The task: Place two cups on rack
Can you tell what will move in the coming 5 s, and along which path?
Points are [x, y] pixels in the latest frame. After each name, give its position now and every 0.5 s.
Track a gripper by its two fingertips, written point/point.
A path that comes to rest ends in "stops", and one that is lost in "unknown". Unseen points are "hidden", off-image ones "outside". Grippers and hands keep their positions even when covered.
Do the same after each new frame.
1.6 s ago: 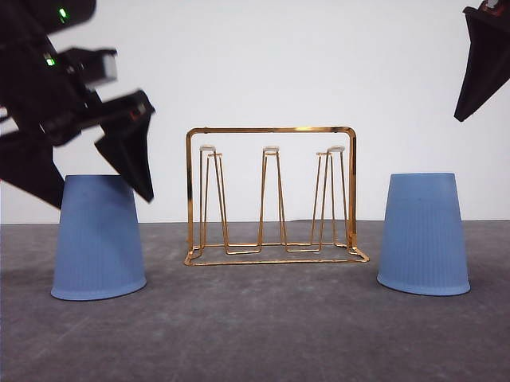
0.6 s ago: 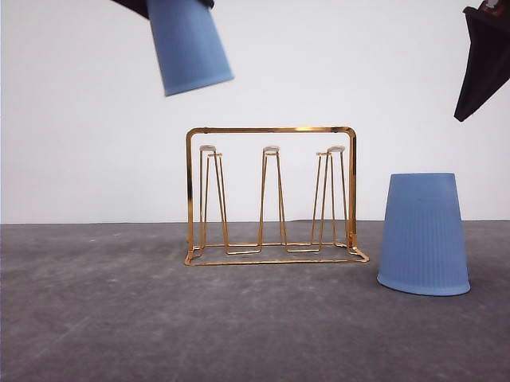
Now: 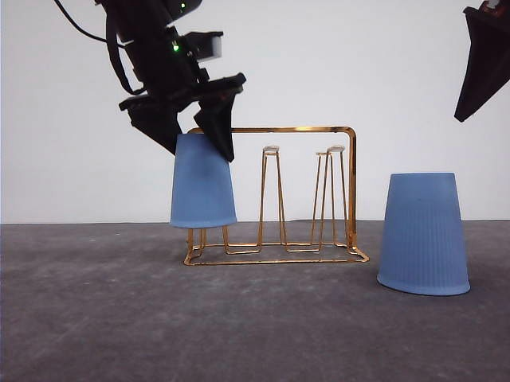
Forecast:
blue ribbed cup: [423, 235] [424, 232] [425, 230] [412, 201] [360, 97] [342, 172] [339, 187] stops
robot's left gripper: [201, 164]/[229, 161] [185, 176]/[222, 170] [117, 108]/[153, 94] [66, 130]/[107, 113] [44, 170]/[89, 153] [49, 167]/[93, 151] [53, 163]/[97, 147] [7, 126]/[50, 113] outside/[36, 93] [12, 100]/[13, 100] [13, 99]/[14, 99]
robot's right gripper: [462, 125]/outside [411, 122]/[461, 142] [390, 213]/[441, 224] [390, 203]/[414, 211] [338, 66]/[358, 76] [315, 158]/[341, 165] [323, 154]/[363, 166] [432, 44]/[478, 54] outside outside outside

